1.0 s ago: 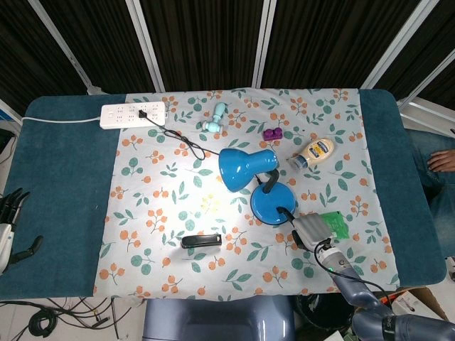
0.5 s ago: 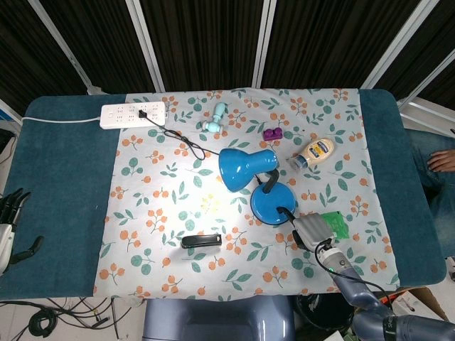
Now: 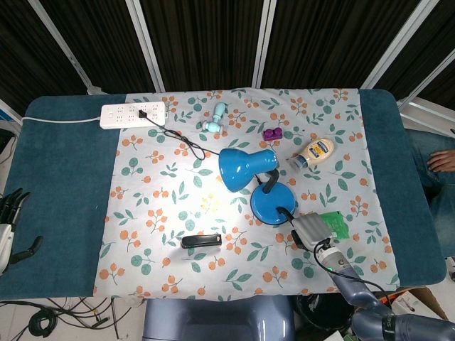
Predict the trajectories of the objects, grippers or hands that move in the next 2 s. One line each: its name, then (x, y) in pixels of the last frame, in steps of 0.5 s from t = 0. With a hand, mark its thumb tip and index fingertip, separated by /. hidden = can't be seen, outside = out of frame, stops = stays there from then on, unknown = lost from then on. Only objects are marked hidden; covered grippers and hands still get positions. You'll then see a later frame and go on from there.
right robot hand: (294, 231)/(277, 209) (294, 232)/(277, 209) (293, 231)/(277, 208) (298, 229)/(284, 205) (325, 232)/(318, 194)

